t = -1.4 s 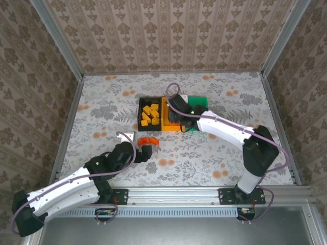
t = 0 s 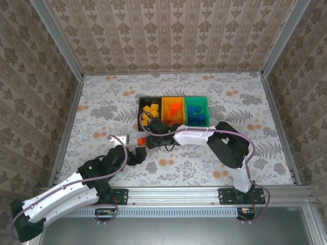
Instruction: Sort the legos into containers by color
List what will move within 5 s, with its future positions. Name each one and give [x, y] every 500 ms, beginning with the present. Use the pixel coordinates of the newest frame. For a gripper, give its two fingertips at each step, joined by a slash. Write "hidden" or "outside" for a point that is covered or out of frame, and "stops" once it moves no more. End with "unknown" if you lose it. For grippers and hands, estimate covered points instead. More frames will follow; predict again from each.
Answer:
robot's left gripper: [125, 148]/[143, 148] [124, 150]/[142, 149] [124, 151]/[142, 150] [124, 151]/[142, 150] [125, 152]/[143, 151] [132, 142]/[150, 144] [135, 138]/[150, 139] [139, 139]/[150, 139] [142, 141]/[153, 142] [161, 113]/[172, 114] [167, 108]/[184, 111]
robot's right gripper: [150, 142]/[161, 139] [154, 142]/[159, 139] [164, 139]/[169, 137] [168, 110]/[174, 109] [165, 110]/[177, 111] [167, 115]/[182, 115] [174, 120]/[189, 120] [176, 118]/[191, 119] [180, 120]/[194, 121] [190, 126]/[205, 128] [194, 125]/[211, 129]

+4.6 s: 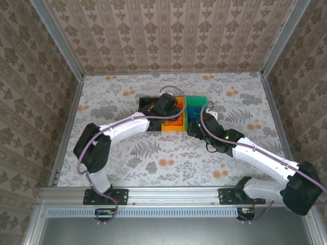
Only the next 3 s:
robot's left gripper: [164, 109]/[175, 111] [165, 107]/[182, 110] [128, 118]/[148, 120] [81, 126]/[99, 119] [93, 118]/[111, 116] stops
robot's right gripper: [191, 126]/[206, 129] [194, 125]/[212, 129] [206, 123]/[225, 127] [211, 121]/[231, 124] [224, 115]/[244, 119] [225, 117]/[243, 119] [222, 114]/[240, 116]

